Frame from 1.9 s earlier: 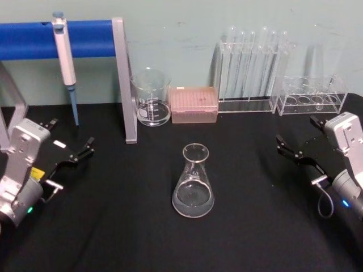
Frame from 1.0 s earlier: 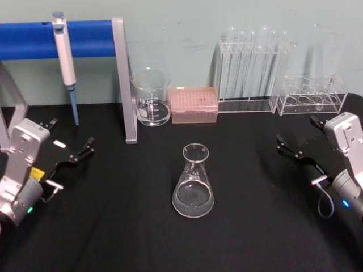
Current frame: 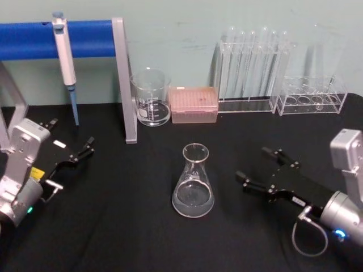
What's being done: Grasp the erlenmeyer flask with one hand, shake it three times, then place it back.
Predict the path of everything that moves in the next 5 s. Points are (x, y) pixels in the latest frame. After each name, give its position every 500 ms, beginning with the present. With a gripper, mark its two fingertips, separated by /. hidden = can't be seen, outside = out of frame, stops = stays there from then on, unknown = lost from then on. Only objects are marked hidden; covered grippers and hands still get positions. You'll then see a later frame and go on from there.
glass erlenmeyer flask: (193, 183) (193, 183) (193, 183) (193, 183) (193, 183) (193, 183) (193, 183) (193, 183) (194, 183) (195, 180) (196, 164)
robot's right gripper: (240, 175)/(264, 152) (215, 185)/(238, 159) (201, 184)/(223, 157) (187, 177)/(209, 149) (180, 173)/(201, 145) (177, 173)/(198, 145) (176, 172)/(197, 145) (177, 169)/(195, 147) (181, 164)/(191, 152) (182, 163)/(192, 151) (182, 144)/(193, 132)

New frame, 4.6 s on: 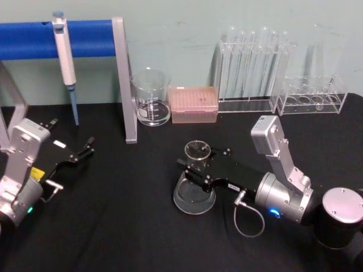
glass erlenmeyer flask: (195, 180) (196, 160) (197, 141) (198, 128) (200, 125) (186, 137) (170, 153) (156, 170) (156, 171) (178, 149) (200, 126)
robot's right gripper: (182, 161)/(193, 148) (182, 139)/(193, 127) (183, 116)/(194, 103) (186, 105)/(198, 92) (187, 104)/(200, 91) (174, 114)/(186, 101) (151, 135)/(162, 119) (136, 154)/(145, 136) (136, 154)/(145, 137) (159, 127)/(170, 112) (190, 104)/(202, 92)

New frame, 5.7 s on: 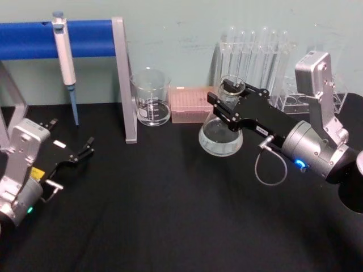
glass erlenmeyer flask: (223, 118) (211, 125) (182, 142) (163, 162) (171, 157) (186, 144) (200, 131) (229, 117) (243, 112) (237, 115) (213, 127)
robot's right gripper: (214, 96)/(227, 86) (198, 104)/(211, 92) (166, 121)/(178, 107) (144, 145)/(154, 129) (135, 159)/(144, 142) (149, 142)/(159, 126) (190, 110)/(202, 97) (221, 94)/(234, 84) (235, 89)/(249, 80) (227, 92)/(241, 83) (200, 105)/(213, 94)

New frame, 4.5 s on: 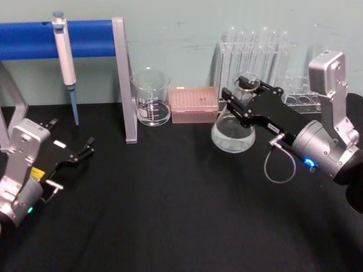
glass erlenmeyer flask: (237, 115) (213, 127) (200, 137) (194, 146) (191, 155) (191, 163) (191, 168) (191, 172) (191, 174) stops
robot's right gripper: (227, 92)/(241, 83) (200, 105)/(213, 94) (186, 113)/(199, 101) (181, 122)/(193, 110) (177, 135)/(189, 124) (178, 143)/(189, 131) (179, 148)/(190, 137) (179, 153)/(190, 142) (178, 156)/(188, 145) stops

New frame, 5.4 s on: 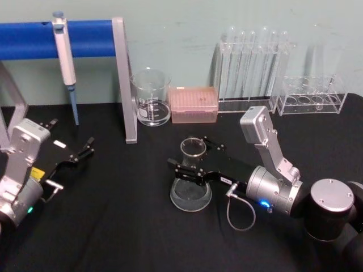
robot's right gripper: (173, 162)/(192, 141) (172, 164)/(194, 140) (183, 169)/(205, 145) (204, 175)/(226, 150) (230, 158)/(255, 137) (246, 137)/(276, 122) (245, 142)/(276, 130) (242, 148)/(273, 136) stops

